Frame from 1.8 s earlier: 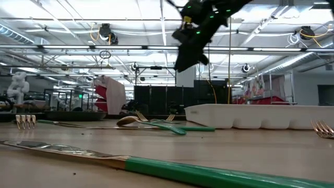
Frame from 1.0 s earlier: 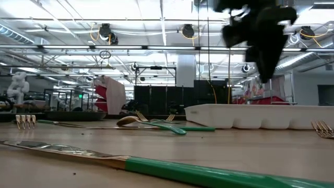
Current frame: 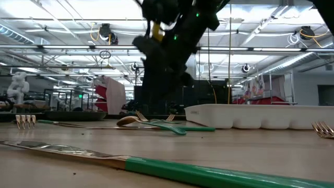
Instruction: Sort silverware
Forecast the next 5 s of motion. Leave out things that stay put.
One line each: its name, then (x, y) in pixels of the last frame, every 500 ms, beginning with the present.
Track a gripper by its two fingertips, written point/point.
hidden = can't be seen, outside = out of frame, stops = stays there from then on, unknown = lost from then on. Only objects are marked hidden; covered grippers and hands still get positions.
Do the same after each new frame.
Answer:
gold spoon with green handle: (151, 125) (152, 125) (153, 125) (162, 116) (169, 77) (200, 39) (231, 32) (260, 56) (271, 69) (275, 85) hidden
robot's right gripper: (141, 101)/(151, 105) (137, 117)/(148, 119) (132, 127)/(143, 129) (141, 127)/(141, 127) (139, 67)/(139, 67) (181, 32)/(181, 32) (218, 29)/(218, 29) (251, 61)/(251, 61) (258, 75)/(258, 75) (260, 92)/(260, 92) (266, 105)/(266, 105)

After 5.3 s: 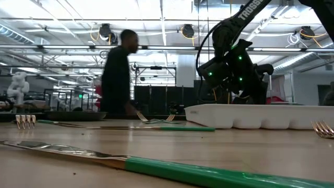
robot's left gripper: outside outside outside outside (89, 42)/(87, 38) (60, 74)/(56, 72) (37, 96)/(29, 95) (24, 90)/(18, 91) (45, 96)/(51, 97) (30, 96)/(39, 96) (22, 95)/(33, 95)
robot's right gripper: (264, 107)/(264, 107) (262, 111)/(263, 108) (258, 110)/(261, 105) (220, 56)/(224, 57) (238, 28)/(241, 31) (243, 30)/(245, 32) (248, 22)/(248, 25) (256, 12)/(256, 16) (259, 12)/(258, 16) (263, 10)/(261, 18) (265, 9)/(262, 17)

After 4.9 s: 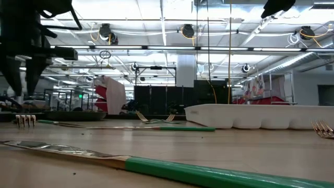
gold fork with green handle: (25, 122) (25, 122) (25, 122) (25, 122) (46, 109) (68, 96) (95, 73) (126, 45) (156, 17) (173, 19) (179, 32)
gold knife with green handle: (62, 124) (62, 124) (62, 124) (62, 124) (71, 124) (81, 124) (85, 124) stops
robot's left gripper: (19, 95)/(30, 95) (19, 111)/(30, 112) (21, 119)/(32, 119) (15, 114)/(26, 115) (23, 128)/(33, 129) (56, 118)/(56, 118) (129, 47)/(129, 47) outside outside (173, 27)/(173, 27) (181, 30)/(181, 30)
robot's right gripper: (264, 9)/(262, 17) (264, 9)/(262, 17) (264, 9)/(262, 17) (264, 8)/(261, 17) (261, 6)/(259, 15) (261, 7)/(259, 14) (258, 2)/(255, 9) outside outside outside/(231, 4) (224, 11)/(210, 23)

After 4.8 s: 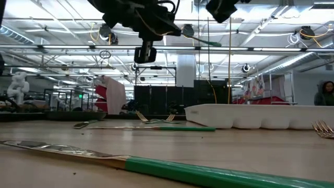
gold fork with green handle: (178, 32) (181, 32) (183, 33) (184, 37) (185, 37) (186, 38) (188, 53) (206, 79) (230, 85) (241, 97) (249, 102)
robot's left gripper: (178, 32)/(178, 32) (182, 32)/(182, 32) (185, 33)/(185, 33) (186, 36)/(186, 36) (187, 35)/(187, 35) (187, 40)/(189, 30) (180, 32)/(182, 23) (176, 21)/(178, 14) (173, 16)/(175, 10) (173, 18)/(175, 11) (171, 22)/(174, 15)
robot's right gripper: outside/(218, 13) (215, 14)/(202, 25) (201, 31)/(191, 39) (204, 38)/(196, 45) (200, 42)/(200, 42) (200, 48)/(200, 48) (198, 60)/(198, 60) (207, 80)/(207, 80) (230, 81)/(230, 81) (240, 95)/(240, 95) (247, 103)/(247, 103)

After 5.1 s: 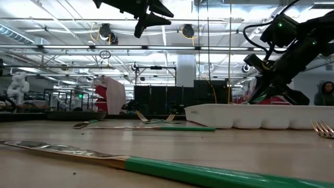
robot's left gripper: (171, 23)/(173, 16) (171, 23)/(173, 16) (171, 24)/(173, 17) (170, 26)/(172, 19) (163, 40)/(166, 35) (154, 95)/(159, 93) (161, 106)/(164, 106) (157, 100)/(157, 100) (153, 98)/(152, 99) (157, 111)/(154, 111) (157, 120)/(154, 121)
robot's right gripper: (248, 104)/(248, 104) (248, 113)/(248, 113) (249, 117)/(252, 119) (245, 113)/(253, 118) (249, 88)/(255, 91) (244, 44)/(249, 46) (251, 43)/(255, 46) (253, 40)/(257, 43) stops

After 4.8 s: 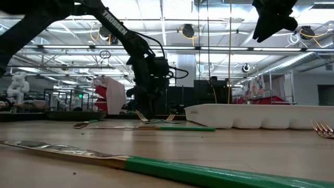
gold fork with green handle: (158, 120) (158, 120) (149, 117) (139, 113) (154, 96) (189, 69) (213, 66) (228, 79) (240, 93) (244, 108) hidden
robot's left gripper: (154, 117)/(151, 118) (156, 121)/(154, 121) (140, 121)/(140, 121) (129, 111)/(129, 111) (142, 89)/(142, 89) (184, 69)/(183, 69) (209, 75)/(208, 75) (236, 76)/(236, 76) (238, 88)/(237, 89) (241, 104)/(241, 104) (242, 104)/(242, 105)
robot's right gripper: (253, 40)/(257, 42) (251, 38)/(255, 42) (249, 36)/(253, 40) (245, 31)/(249, 36) (247, 25)/(251, 30) (254, 16)/(258, 22) stops

